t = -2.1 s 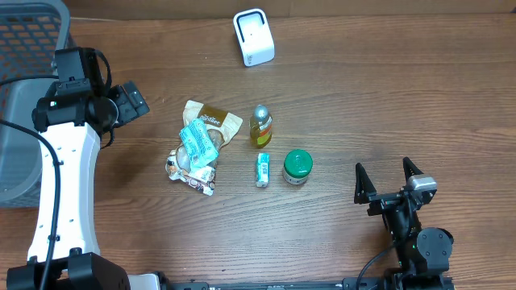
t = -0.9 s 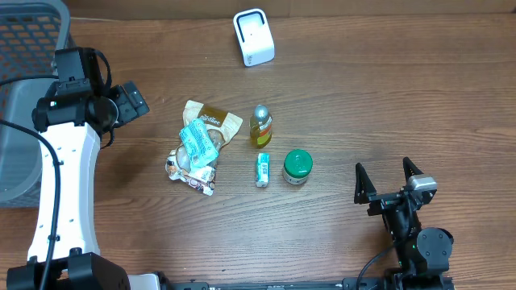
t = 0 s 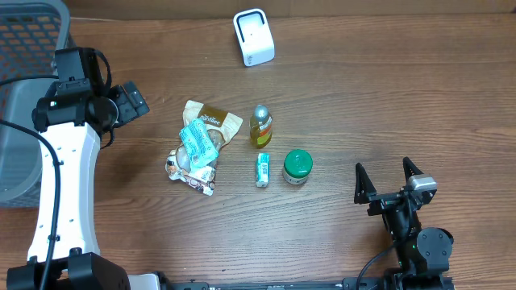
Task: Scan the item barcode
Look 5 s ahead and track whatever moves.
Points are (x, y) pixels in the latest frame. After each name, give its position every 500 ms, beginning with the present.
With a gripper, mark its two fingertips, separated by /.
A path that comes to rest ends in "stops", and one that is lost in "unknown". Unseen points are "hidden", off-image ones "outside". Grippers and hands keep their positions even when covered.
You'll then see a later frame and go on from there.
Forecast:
robot's right gripper: (359, 164)/(401, 159) (359, 164)/(401, 159) (359, 164)/(401, 159) (359, 164)/(401, 159) (364, 165)/(406, 161) (355, 129)/(397, 134) (297, 145)/(333, 157) (286, 151)/(322, 165) (287, 156)/(322, 169) (285, 155)/(319, 168) (282, 157)/(316, 171)

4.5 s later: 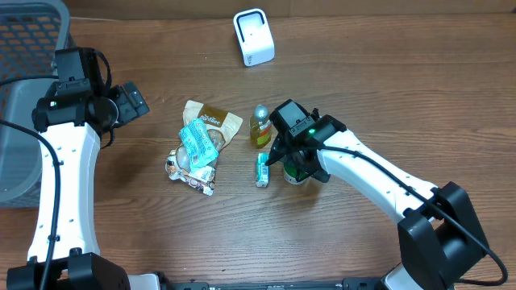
robot's right gripper: (284, 155)/(319, 168) (282, 158)/(316, 171) (284, 160)/(316, 175) (293, 163)/(314, 172) (290, 169)/(319, 165) (292, 165)/(318, 169) (290, 158)/(323, 164) (293, 160)/(324, 167) (290, 160)/(320, 168) (292, 165)/(319, 173) (291, 165)/(318, 173)

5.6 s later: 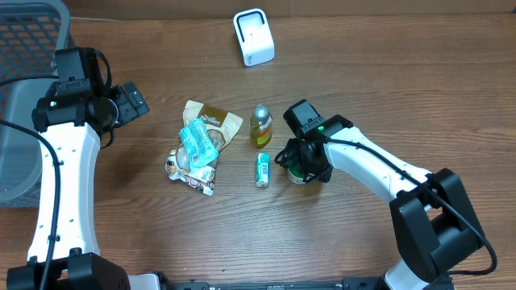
jar with green lid: (302, 167) (317, 172) (307, 154) (302, 149) (307, 144) (319, 77) hidden hidden (259, 9) (258, 12) hidden
robot's right gripper: (291, 165)/(316, 173) (309, 170)/(330, 180) (294, 145)/(311, 165) (288, 140)/(302, 162) (297, 137)/(311, 153) (309, 77)/(328, 83) (301, 10)/(327, 4) (264, 13)/(285, 6) (255, 18)/(273, 12) (255, 25)/(273, 20) (251, 24)/(270, 19)

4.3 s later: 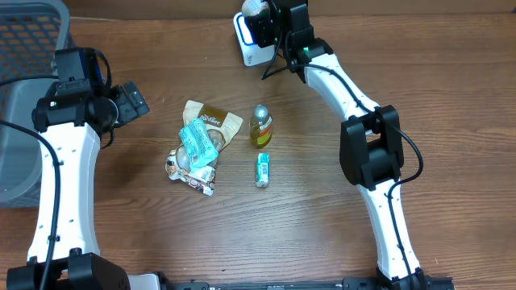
jar with green lid: (258, 12) hidden hidden hidden hidden (429, 99) (412, 131) (408, 137) stops
robot's right gripper: (255, 25)/(273, 19) (254, 26)/(273, 21) (273, 17)/(292, 16) (388, 58)/(408, 69) (415, 85)/(437, 97) (417, 99)/(439, 110) (399, 136)/(420, 145) (397, 119)/(433, 136) (306, 93)/(339, 94) (239, 137)/(277, 127) (253, 142)/(300, 130)

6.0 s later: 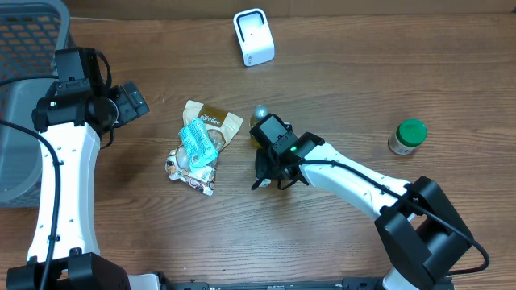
small teal tissue pack: (265, 170) (302, 165) (324, 162) (323, 163) (322, 163) (316, 163) (307, 162) (302, 163) stops
robot's right gripper: (265, 167)/(277, 167) (304, 161)/(308, 161) (328, 161)/(333, 161) (317, 160)/(338, 159) (349, 154)/(350, 154) (335, 162)/(335, 162) (320, 160)/(326, 161) (315, 158)/(326, 159) (308, 161)/(318, 162) (308, 160)/(317, 161) (310, 165)/(316, 166)

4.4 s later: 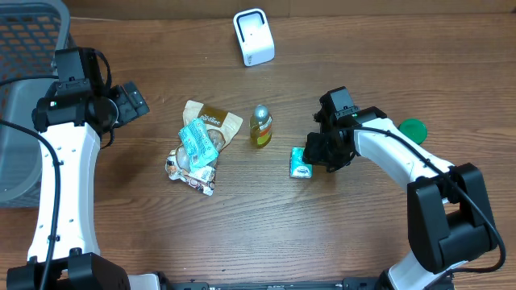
small teal tissue pack: (302, 163) (302, 163) (303, 164) (303, 151) (307, 131) (314, 128) (316, 130) (332, 133) (360, 139) (360, 2) hidden
robot's right gripper: (308, 161)/(317, 162) (309, 165)/(317, 166) (313, 165)/(313, 165) (311, 165)/(311, 165) (309, 128)/(309, 128) (317, 130)/(317, 130) (317, 131)/(317, 131) (323, 133)/(323, 133) (369, 140)/(369, 140) outside (292, 3)/(292, 3)

